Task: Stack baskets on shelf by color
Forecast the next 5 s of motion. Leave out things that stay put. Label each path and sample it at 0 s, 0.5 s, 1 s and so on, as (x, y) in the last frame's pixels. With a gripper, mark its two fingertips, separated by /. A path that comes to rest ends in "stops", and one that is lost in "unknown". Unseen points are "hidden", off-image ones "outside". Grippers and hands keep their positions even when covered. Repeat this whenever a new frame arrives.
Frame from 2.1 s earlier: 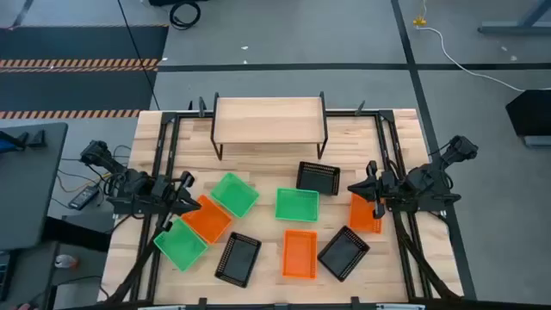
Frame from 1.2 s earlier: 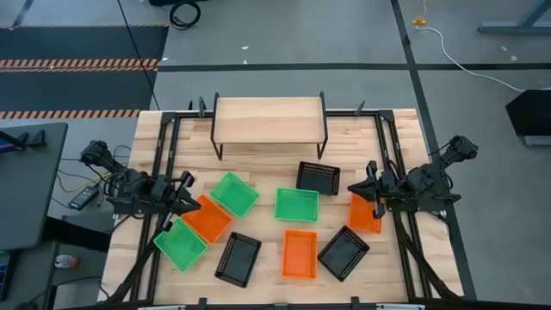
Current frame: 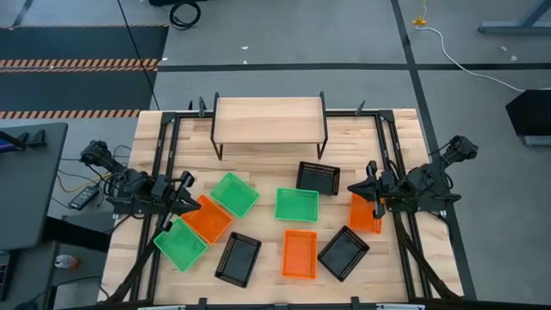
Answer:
green plastic basket: (234, 195) (234, 195) (234, 195) (234, 195) (234, 195) (234, 195) (234, 195) (234, 195) (234, 195) (237, 187) (245, 167)
robot's left gripper: (202, 206)/(201, 208) (202, 206)/(201, 208) (202, 206)/(201, 208) (200, 190)/(199, 193) (206, 173)/(207, 179) (227, 176)/(232, 191) (255, 187)/(262, 201) (245, 197)/(254, 208) (245, 201)/(255, 211) (245, 203)/(251, 212) (251, 204)/(251, 204)

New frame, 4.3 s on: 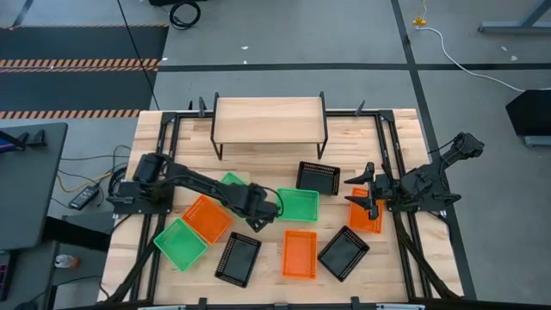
green plastic basket: (234, 195) (242, 175) (250, 155) (257, 135) (247, 130) (238, 125) (231, 122) (231, 121) (230, 121) (228, 120) (225, 119)
robot's left gripper: (243, 202)/(252, 213) (248, 206)/(249, 207) (258, 193)/(258, 193) (257, 158)/(257, 158) (247, 134)/(247, 135) (235, 133)/(235, 134) (228, 134)/(229, 139) (226, 131)/(227, 135) (225, 131)/(226, 134) (216, 136)/(217, 139) (219, 131)/(220, 135)

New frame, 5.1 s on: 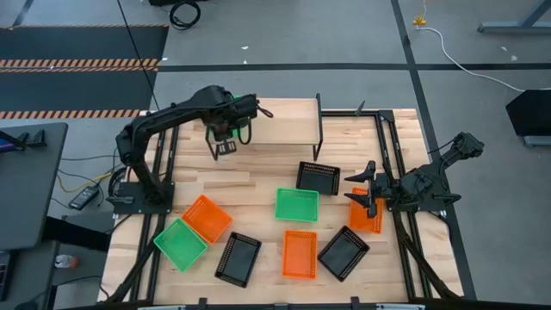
black plastic basket: (238, 259) (238, 259) (238, 259) (238, 259) (238, 259) (238, 259) (238, 259) (239, 259) (252, 226) (270, 158) (261, 120)
robot's left gripper: (222, 130)/(223, 134) (234, 129)/(235, 133) (250, 123)/(250, 126) (241, 126)/(242, 128) (258, 169)/(259, 173) (247, 243)/(246, 249) (234, 270)/(232, 286) (233, 274)/(232, 287) (255, 254)/(255, 255) (269, 181)/(269, 181) (263, 143)/(263, 144)
robot's right gripper: (343, 193)/(344, 179) (343, 193)/(344, 179) (343, 194)/(344, 179) (343, 194)/(343, 179) (343, 194)/(343, 179) (342, 195)/(342, 181) (340, 197)/(341, 184) (339, 199)/(340, 186) stops

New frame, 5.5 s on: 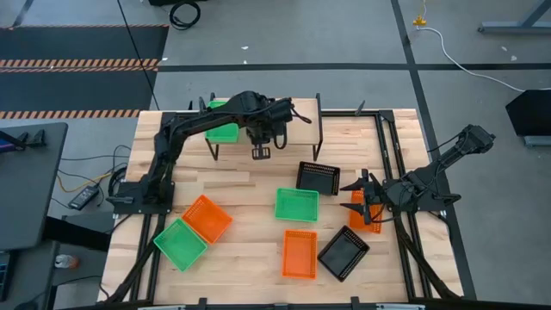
robot's left gripper: (262, 137)/(262, 139) (261, 135)/(262, 139) (260, 141)/(260, 142) (259, 137)/(259, 139) (262, 134)/(262, 138) (262, 134)/(262, 139) (262, 132)/(262, 138) (264, 169)/(265, 175) (239, 212)/(242, 218) (224, 229)/(228, 234) (226, 235)/(230, 240)

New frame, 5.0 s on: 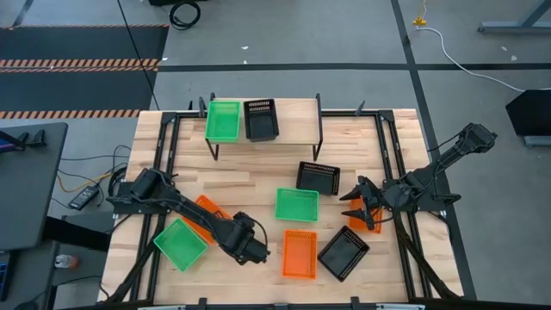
orange plastic basket: (207, 219) (204, 216) (205, 218) (214, 217) (242, 197) (271, 166) (280, 145) (289, 124) (298, 115) stops
robot's left gripper: (226, 235)/(230, 240) (216, 234)/(220, 239) (210, 226)/(214, 230) (223, 234)/(225, 236) (253, 220)/(254, 220) (283, 188)/(283, 188) (296, 150)/(296, 150) (292, 135)/(292, 135) (299, 137)/(300, 137) (298, 135)/(299, 139) (302, 132)/(303, 137)
robot's right gripper: (341, 213)/(339, 199) (341, 213)/(339, 200) (341, 213)/(339, 200) (341, 213)/(339, 200) (341, 213)/(339, 200) (339, 208)/(338, 194) (335, 197)/(337, 183) (334, 191)/(337, 178) stops

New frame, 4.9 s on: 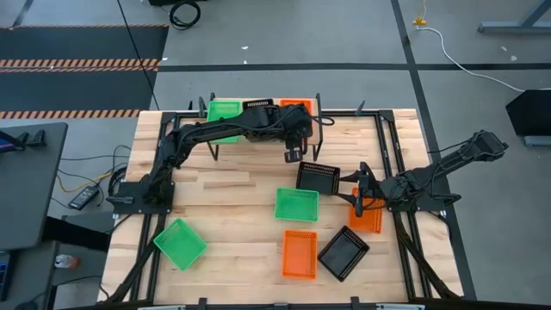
robot's left gripper: (300, 133)/(301, 138) (303, 130)/(304, 135) (308, 135)/(309, 140) (289, 168)/(290, 172) (296, 182)/(296, 184) (280, 187)/(280, 187) (248, 183)/(248, 184) (229, 182)/(229, 183) (228, 195)/(228, 197) (226, 199)/(226, 200) (227, 201)/(228, 202)
robot's right gripper: (334, 193)/(336, 179) (334, 193)/(336, 179) (334, 193)/(336, 179) (334, 193)/(336, 179) (334, 192)/(336, 178) (334, 193)/(336, 180) (330, 189)/(332, 175) (317, 193)/(317, 177) (319, 213)/(313, 199) (326, 213)/(320, 201) (336, 204)/(332, 191)

